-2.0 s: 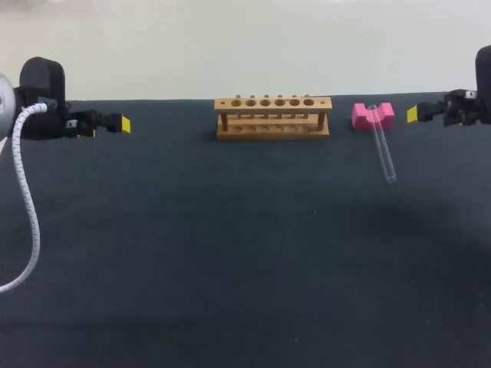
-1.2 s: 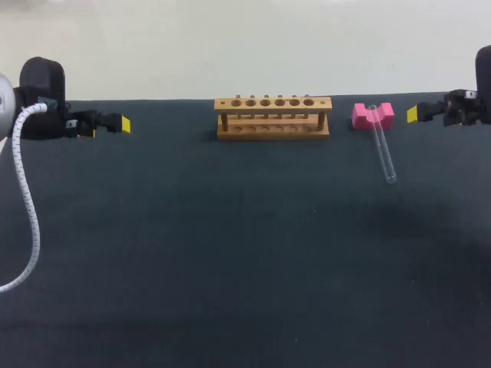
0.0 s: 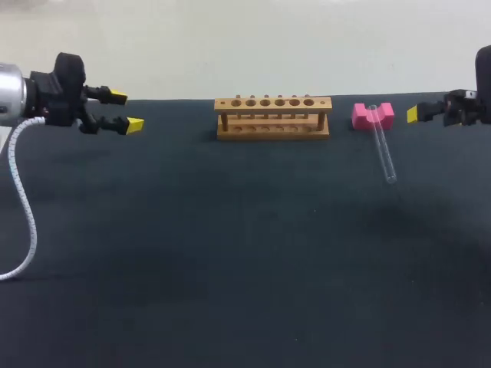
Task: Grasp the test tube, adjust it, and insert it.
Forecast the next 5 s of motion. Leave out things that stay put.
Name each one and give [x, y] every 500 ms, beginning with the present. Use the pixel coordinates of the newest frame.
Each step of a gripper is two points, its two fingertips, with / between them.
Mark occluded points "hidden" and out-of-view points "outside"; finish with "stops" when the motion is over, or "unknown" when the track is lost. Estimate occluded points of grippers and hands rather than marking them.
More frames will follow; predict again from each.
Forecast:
robot's left gripper: [125, 101]/[140, 125] [153, 100]/[162, 125] [169, 103]/[172, 128] stops
robot's right gripper: [410, 119]/[444, 122] [410, 119]/[444, 122] [410, 119]/[444, 122] [410, 119]/[444, 122] [410, 119]/[444, 122] [380, 117]/[420, 115] [368, 123]/[410, 122] [366, 126]/[405, 125] [365, 126]/[405, 125] [364, 130]/[406, 126] [365, 134]/[407, 129]

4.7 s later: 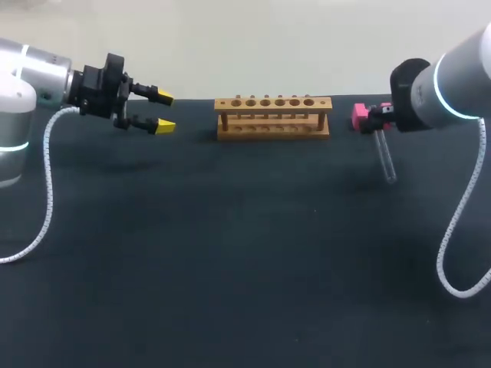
clear glass test tube: [382, 144] [382, 144] [382, 144] [382, 144] [382, 144] [382, 144] [382, 144] [381, 144] [382, 140] [385, 133] [386, 125]
robot's right gripper: [366, 132]/[407, 128] [362, 133]/[403, 128] [361, 134]/[401, 130] [362, 141]/[401, 139] [359, 141]/[399, 139] [363, 144]/[402, 143] [363, 147]/[400, 146] [377, 148]/[386, 148] [377, 146]/[386, 146] [382, 134]/[391, 134] [378, 124]/[388, 124]

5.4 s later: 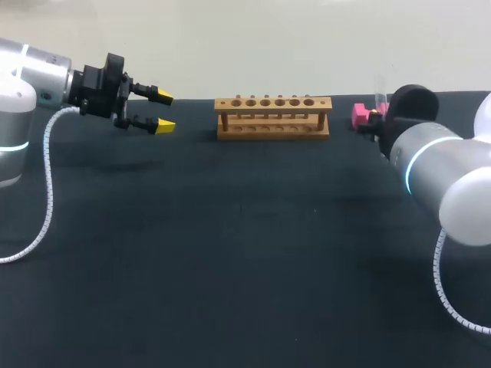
clear glass test tube: [383, 118] [384, 117] [383, 111] [364, 113] [346, 114] [327, 117] [311, 121] [301, 124] [296, 128] [295, 130] [297, 125]
robot's right gripper: [375, 116]/[384, 117] [376, 115]/[386, 116] [377, 115]/[387, 117] [359, 112]/[369, 114] [336, 114]/[346, 116] [319, 116]/[329, 117] [299, 124]/[309, 123] [293, 125]/[303, 125] [292, 132]/[302, 131] [290, 137]/[299, 137] [293, 133]/[302, 133]

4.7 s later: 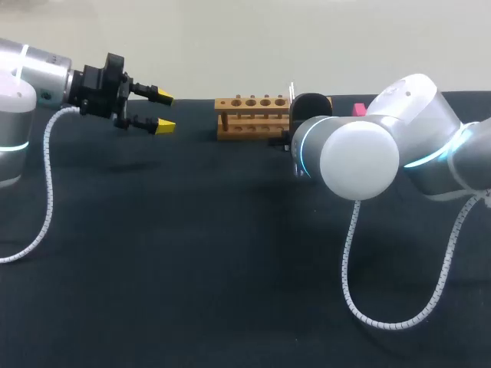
clear glass test tube: [295, 130] [298, 122] [298, 117] [297, 116] [296, 119] [296, 121] [294, 114] [292, 106] [296, 102] [294, 100] [295, 104]
robot's right gripper: [290, 137]/[300, 137] [293, 129]/[303, 129] [296, 122]/[306, 122] [291, 124]/[301, 124] [289, 128]/[299, 128] [290, 130]/[300, 130] [290, 127]/[299, 128] [288, 112]/[297, 114] [292, 109]/[302, 110] [292, 102]/[302, 103] [289, 112]/[299, 113]

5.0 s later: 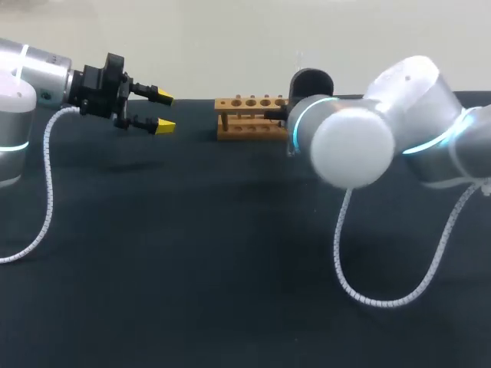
clear glass test tube: [295, 104] [299, 108] [295, 112] [295, 113] [294, 114] [289, 109] [296, 89] [300, 71] [302, 59] [297, 56] [297, 59]
robot's right gripper: [289, 112]/[299, 113] [292, 118]/[301, 118] [288, 122]/[297, 122] [288, 123]/[297, 124] [287, 122]/[296, 123] [281, 118]/[290, 119] [291, 89]/[301, 91] [295, 73]/[305, 74] [296, 60]/[307, 61] [290, 57]/[300, 57] [291, 60]/[301, 60]

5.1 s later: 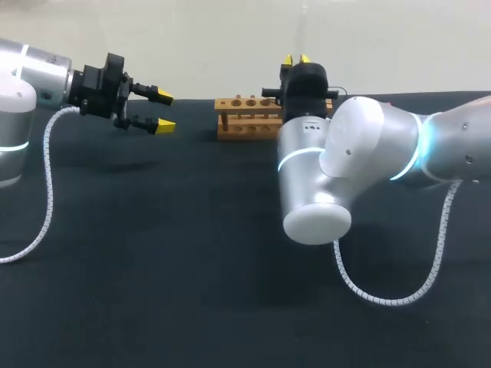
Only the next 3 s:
clear glass test tube: [297, 60] [300, 66] [299, 75] [297, 83] [296, 87] [295, 89] [295, 90]
robot's right gripper: [292, 60]/[302, 61] [296, 65]/[306, 65] [295, 73]/[304, 73] [292, 82]/[301, 82] [291, 90]/[300, 90] [288, 87]/[304, 88] [273, 84]/[313, 87]

